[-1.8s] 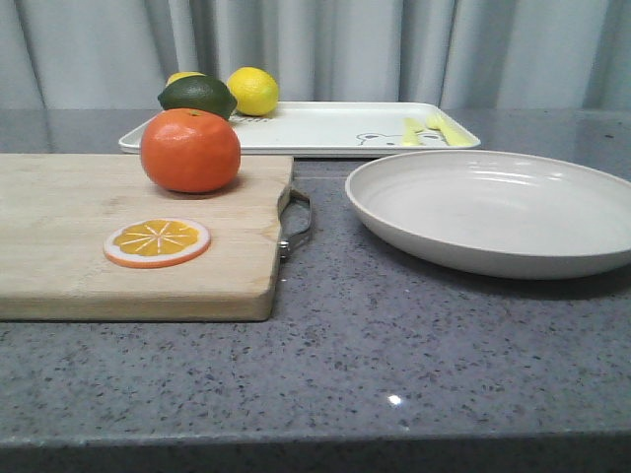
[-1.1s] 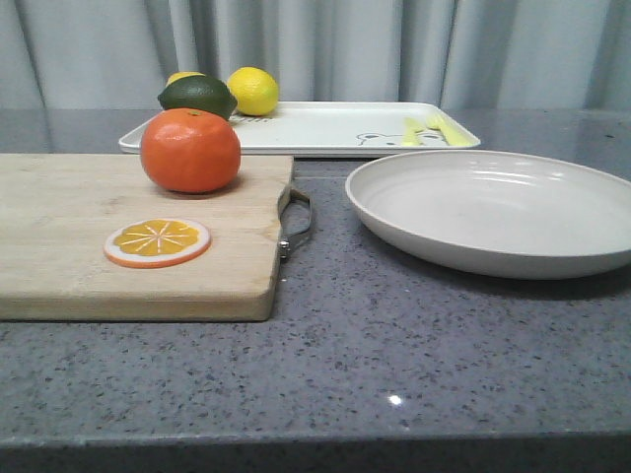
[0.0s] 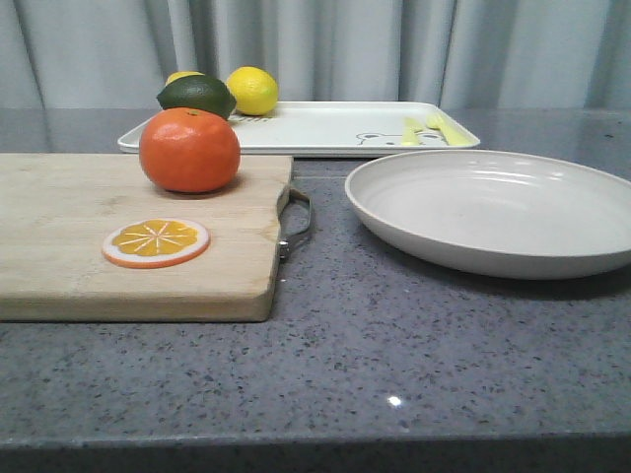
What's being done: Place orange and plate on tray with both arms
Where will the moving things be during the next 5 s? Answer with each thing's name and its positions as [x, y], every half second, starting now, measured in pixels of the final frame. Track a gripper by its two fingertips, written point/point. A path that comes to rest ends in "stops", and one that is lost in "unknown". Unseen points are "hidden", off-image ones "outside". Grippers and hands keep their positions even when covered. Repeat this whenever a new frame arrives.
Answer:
whole orange: [189, 150] [189, 150] [189, 150] [189, 150] [189, 150] [189, 150] [207, 121] [261, 88] [360, 106] [435, 143] [479, 166]
robot's left gripper: outside outside outside [96, 47]/[176, 36] [155, 115]/[233, 103] [156, 149]/[235, 137] [165, 150]/[222, 142] [242, 85]/[299, 73] [430, 135]/[501, 127] [448, 162]/[523, 159] [448, 161]/[527, 158]

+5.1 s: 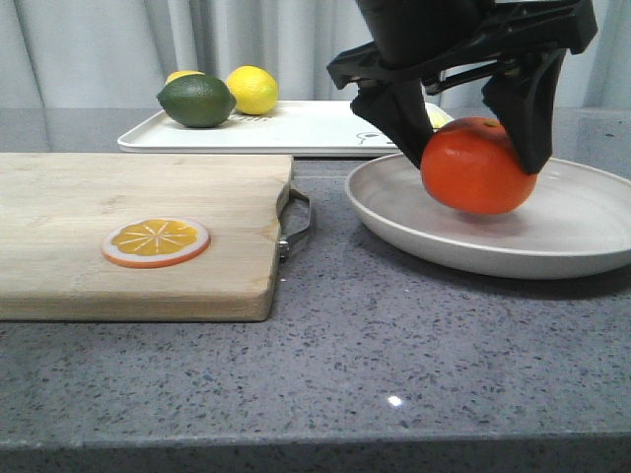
whole orange: [479, 166] [479, 179] [479, 184] [479, 184] [479, 184] [479, 184] [479, 184] [479, 184] [479, 184] [458, 152] [433, 111]
round white plate: [501, 214] [501, 214] [501, 214] [501, 214] [501, 214] [501, 214] [501, 214] [501, 214] [501, 214] [484, 179] [464, 136]
robot's left gripper: [447, 161]/[528, 158] [451, 144]/[536, 139] outside outside outside outside outside stops
robot's right gripper: outside outside outside outside outside outside outside outside [592, 193]/outside [610, 197]/[620, 199] [605, 170]/[611, 172]

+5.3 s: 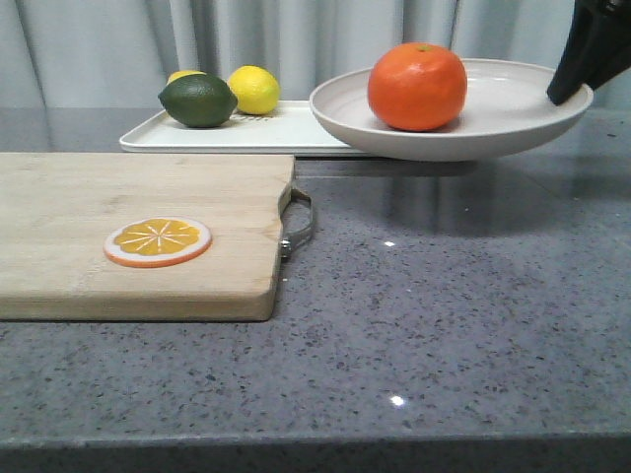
whole orange: [417, 87] [383, 88] [349, 90] [315, 92] [305, 96] [301, 105] stops
round white plate: [452, 109] [414, 108] [376, 107] [338, 106] [328, 108] [324, 116] stops
robot's right gripper: [571, 99]/[576, 101] [488, 67]/[492, 68] [449, 86]/[452, 87] [424, 109]/[427, 111] [407, 117]/[410, 118] [409, 117]/[413, 120] [399, 112]/[423, 125] [411, 63]/[431, 75] outside outside outside

